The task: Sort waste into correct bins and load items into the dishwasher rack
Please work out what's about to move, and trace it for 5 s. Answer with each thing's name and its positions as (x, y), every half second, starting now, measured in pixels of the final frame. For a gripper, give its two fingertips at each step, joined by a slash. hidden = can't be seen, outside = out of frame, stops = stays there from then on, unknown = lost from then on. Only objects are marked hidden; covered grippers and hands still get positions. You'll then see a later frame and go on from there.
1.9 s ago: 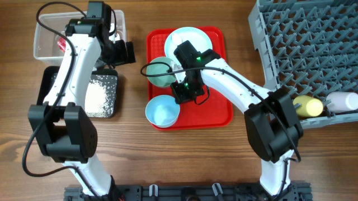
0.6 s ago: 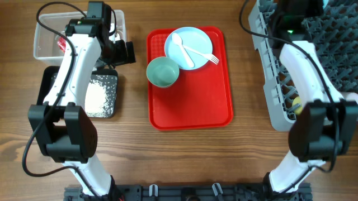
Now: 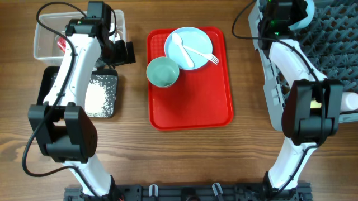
light blue bowl: (300, 13) (293, 14) (288, 15) stops
green bowl: (163, 72) (163, 72) (163, 72) (163, 72) (163, 72) (163, 72) (163, 72) (163, 73) (161, 75) (238, 30) (325, 29)
robot's right gripper: (306, 2)/(306, 2) (301, 4)/(301, 3) (277, 11)/(288, 3) (268, 5)/outside (242, 15)/(263, 3) (193, 45)/(213, 38) (168, 67)/(182, 67) (175, 75)/(180, 76) (177, 77)/(177, 77) (272, 28)/(272, 28) (342, 23)/(342, 23)

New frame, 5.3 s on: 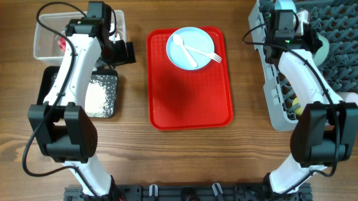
light blue bowl: (286, 15) (286, 15) (286, 15) (286, 15) (286, 15) (286, 15) (286, 15) (286, 15) (285, 15) (285, 16) (274, 14)
green bowl: (318, 49) (303, 46) (296, 50) (289, 53) (281, 56) stops
robot's right gripper: (321, 43)/(321, 43) (304, 45)/(304, 45) (267, 51)/(283, 43) (263, 27)/(285, 23) (290, 6)/(303, 10) (286, 4)/(299, 9) (286, 4)/(301, 7) (295, 2)/(310, 5) (288, 10)/(301, 13) (286, 15)/(300, 18) (281, 25)/(294, 28)

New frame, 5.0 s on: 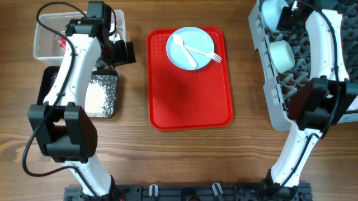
robot's right gripper: (281, 25)/(294, 28) (277, 13)/(292, 16) (195, 46)/(211, 43) (196, 56)/(206, 49) (200, 55)/(204, 52) (201, 51)/(202, 51) (221, 27)/(222, 27) (357, 70)/(357, 71) outside outside outside

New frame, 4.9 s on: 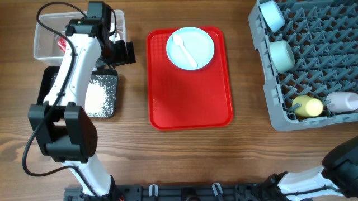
light blue plate: (190, 48) (190, 48) (190, 48) (192, 50) (199, 60) (198, 62) (197, 64) stops
white plastic spoon: (185, 50) (185, 50) (185, 50) (185, 50) hidden hidden hidden (241, 8) hidden hidden hidden
robot's right gripper: outside (310, 29)/(328, 38) (177, 39)/(195, 35) (184, 64)/(200, 59) (197, 82)/(208, 80) (194, 80)/(205, 78) (200, 81)/(201, 81) (215, 51)/(216, 51) (357, 75)/(357, 76) outside outside

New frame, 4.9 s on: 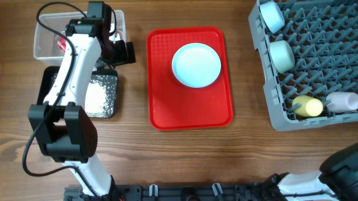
light blue plate: (196, 65) (196, 65) (196, 65) (196, 65) (239, 48) (281, 31) (323, 13) (318, 26) (315, 30) (312, 32) (312, 32)
robot's right gripper: outside outside (340, 59)/(354, 77) (215, 45)/(235, 49) (214, 70)/(218, 71) (247, 42)/(248, 42) outside (353, 21)/(353, 21) (343, 15)/(343, 14) (327, 15)/outside (329, 11)/outside

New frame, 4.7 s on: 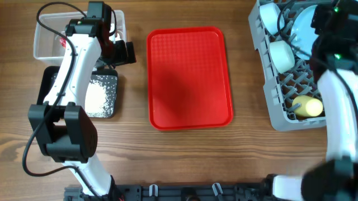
robot's left gripper: (106, 66)/(133, 61) (106, 66)/(133, 61) (106, 66)/(133, 61) (106, 66)/(133, 61) (106, 66)/(133, 61) (106, 66)/(133, 61) (106, 66)/(133, 61) (124, 35)/(151, 33) (99, 93)/(125, 89) (93, 107)/(120, 104) (91, 108)/(118, 105)
robot's right gripper: (332, 7)/outside (318, 18)/outside (303, 40)/(347, 44) (294, 64)/(341, 62) (248, 103)/(281, 94) (243, 107)/(272, 100) stops

